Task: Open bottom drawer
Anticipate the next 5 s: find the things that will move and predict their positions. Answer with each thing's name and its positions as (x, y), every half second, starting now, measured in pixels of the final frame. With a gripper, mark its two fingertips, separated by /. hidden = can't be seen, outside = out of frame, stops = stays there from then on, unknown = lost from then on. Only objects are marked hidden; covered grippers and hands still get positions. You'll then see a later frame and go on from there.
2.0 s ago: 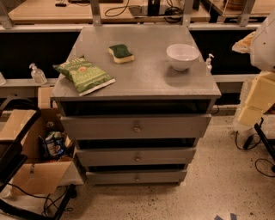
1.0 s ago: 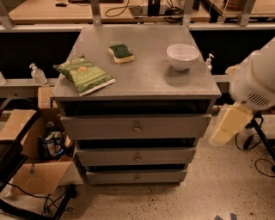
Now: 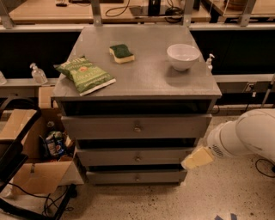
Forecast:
robot gripper with yellow fingers: (211, 131)/(183, 166) (213, 127)/(178, 166) (210, 130)/(177, 171) (205, 138)/(178, 180) (200, 145)/(179, 189) (195, 145)/(179, 190) (190, 145)/(180, 191) (186, 153)/(184, 196) (189, 157)/(189, 200) (187, 160)/(190, 203) (175, 162)/(180, 202)

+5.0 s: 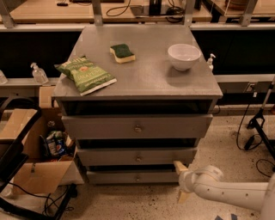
robot gripper with yellow fingers: (175, 162)/(180, 202) (168, 163)/(174, 201) (163, 165)/(171, 202) (161, 165)/(170, 202) (160, 165)/(169, 202) (158, 166)/(168, 202) (159, 165)/(168, 201) (160, 165)/(167, 199) (162, 165)/(166, 195) (159, 166)/(162, 190) (156, 168)/(157, 183)

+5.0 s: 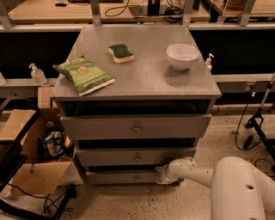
grey drawer with round knob: (136, 175) (136, 177) (136, 179) (136, 180) (136, 181) (136, 182) (136, 183) stops
robot gripper with yellow fingers: (156, 168)/(157, 183) (154, 171)/(156, 181) (155, 175)/(156, 183) (155, 177)/(156, 186) (155, 179)/(156, 188) (155, 181)/(155, 190) (154, 181)/(155, 190) (155, 183)/(156, 192) (155, 184)/(156, 193) stops

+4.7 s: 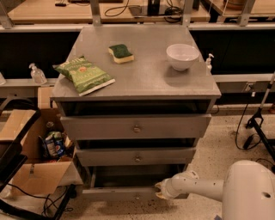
robot gripper with yellow fingers: (155, 185)/(156, 194) (155, 186)/(156, 195) (156, 187)/(157, 196) (156, 184)/(159, 203) (156, 182)/(162, 209) (156, 179)/(164, 215) (156, 182)/(162, 212) (159, 188)/(161, 208) (162, 189)/(163, 207) stops

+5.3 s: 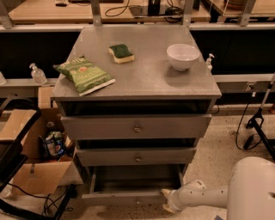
robot gripper with yellow fingers: (162, 190)/(163, 206) (162, 190)/(163, 206) (162, 190)/(163, 206) (162, 190)/(163, 206) (162, 190)/(163, 206) (163, 188)/(168, 213) (164, 187)/(173, 218) (164, 187)/(172, 218) (164, 189)/(168, 215) (163, 190)/(165, 211) (163, 191)/(164, 210)

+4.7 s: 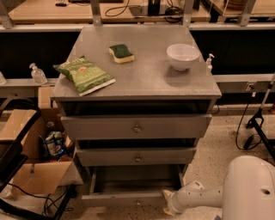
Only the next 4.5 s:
robot gripper with yellow fingers: (163, 191)/(164, 210) (163, 191)/(164, 210) (163, 191)/(164, 210) (163, 191)/(164, 210) (163, 191)/(164, 210) (163, 191)/(164, 210) (163, 191)/(164, 213) (163, 191)/(168, 218) (164, 187)/(172, 218) (165, 182)/(173, 218)

